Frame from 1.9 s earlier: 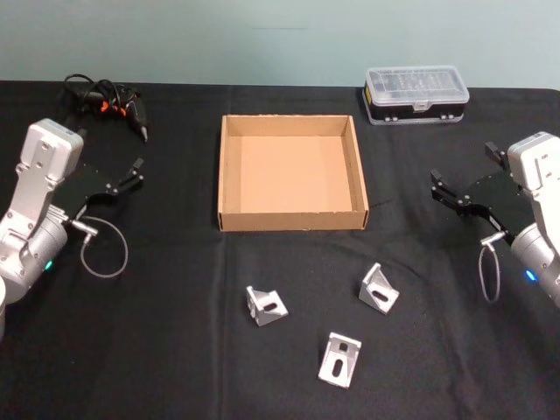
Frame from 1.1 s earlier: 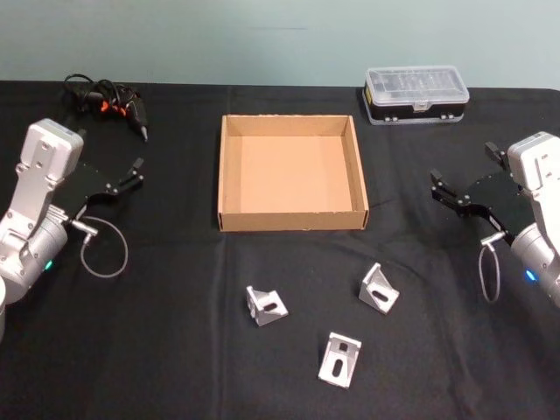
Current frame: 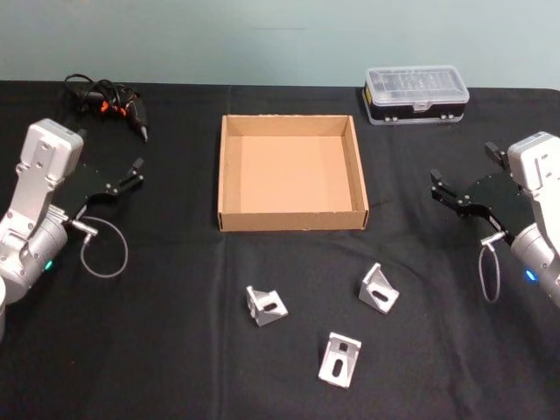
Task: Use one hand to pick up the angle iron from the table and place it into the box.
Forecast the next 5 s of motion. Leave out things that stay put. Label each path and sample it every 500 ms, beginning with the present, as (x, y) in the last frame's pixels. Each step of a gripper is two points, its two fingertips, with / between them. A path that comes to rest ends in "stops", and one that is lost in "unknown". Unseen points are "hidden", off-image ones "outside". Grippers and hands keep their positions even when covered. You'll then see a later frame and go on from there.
robot's right gripper: (435, 175)/(487, 148) (435, 175)/(487, 148) (429, 170)/(481, 143) (435, 154)/(488, 125) (409, 189)/(456, 147) (389, 256)/(429, 210) (380, 303)/(417, 261) (378, 311)/(413, 268) (366, 304)/(400, 263) (355, 298)/(388, 258) (349, 299)/(381, 259)

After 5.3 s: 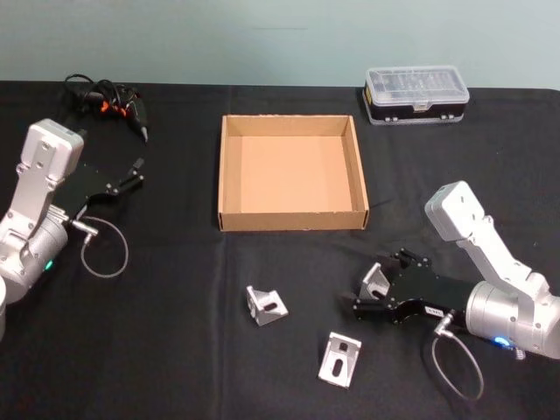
silver angle bracket: (379, 289) (379, 286) (378, 285) (393, 247) (417, 174) (391, 165) (364, 159) (334, 158) (333, 165) (334, 170) (333, 179)
robot's right gripper: (347, 299)/(379, 259) (352, 292)/(373, 266) (356, 289)/(370, 271) (367, 248)/(383, 229) (387, 174)/(408, 153) (376, 161)/(397, 141) (330, 165)/(349, 147) (312, 162)/(330, 146) (313, 169)/(330, 154) (316, 174)/(333, 160) (307, 178)/(332, 157)

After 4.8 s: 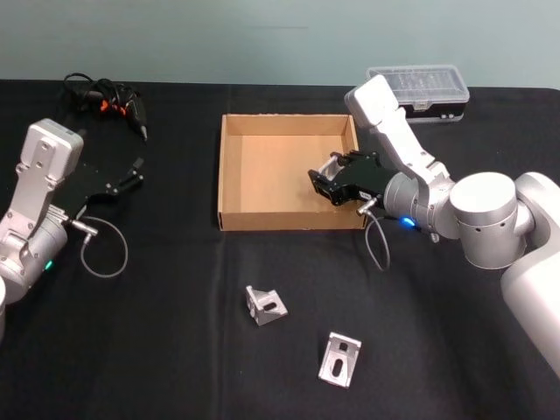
silver angle bracket: (333, 171) (333, 190) stops
robot's right gripper: (313, 176)/(332, 160) (300, 181)/(335, 151) (303, 172)/(342, 138) (326, 163)/(367, 121) (348, 199)/(389, 148) (356, 277)/(386, 215) (348, 359)/(366, 292) (353, 378)/(370, 314) (343, 384)/(360, 323) (338, 385)/(355, 327) (334, 382)/(352, 324)

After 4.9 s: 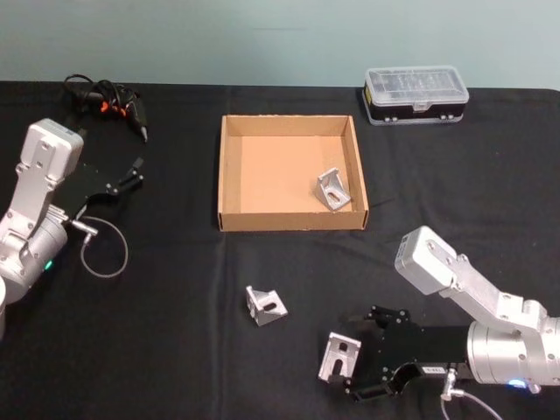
silver angle bracket: (339, 360) (339, 360) (338, 364) (340, 353) (345, 320) (351, 286) (345, 234) (339, 182) (313, 180) (292, 178) (291, 178)
robot's right gripper: (335, 382)/(353, 325) (329, 382)/(348, 326) (329, 369)/(340, 337) (336, 359)/(339, 352) (335, 348)/(337, 341) (350, 272)/(353, 265) (370, 200)/(374, 194) (342, 169)/(346, 164) (304, 164)/(308, 160) (293, 170)/(297, 166) (291, 166)/(295, 162)

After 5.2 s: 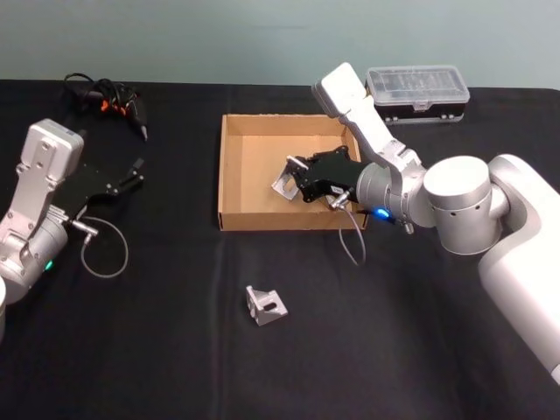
silver angle bracket: (291, 178) (292, 186) (291, 191) stops
robot's right gripper: (292, 168)/(296, 164) (295, 177)/(299, 173) (294, 183)/(300, 178) (284, 184)/(308, 164) (299, 174)/(339, 140) (327, 186)/(370, 146) (303, 229)/(343, 180) (255, 297)/(290, 241) (243, 333)/(278, 279) (244, 341)/(277, 290) (234, 336)/(268, 286)

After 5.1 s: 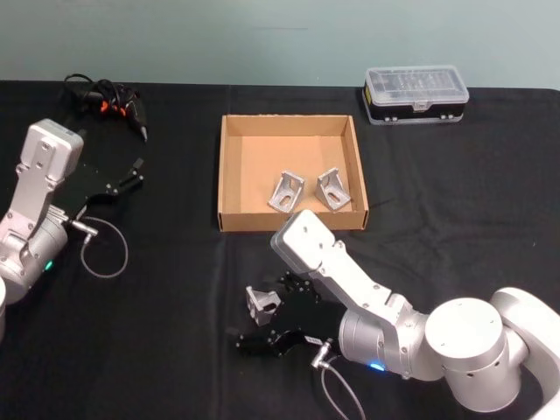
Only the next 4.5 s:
silver angle bracket: (265, 305) (265, 305) (264, 306) (262, 306) (269, 285) (288, 253) (337, 206) (360, 192) (345, 162) (320, 143)
robot's right gripper: (233, 334)/(267, 285) (232, 327)/(266, 279) (237, 318)/(261, 283) (245, 307)/(254, 296) (250, 303)/(254, 297) (270, 252)/(275, 246) (327, 201)/(332, 196) (346, 191)/(352, 186) (332, 160)/(337, 156) (304, 140)/(308, 136)

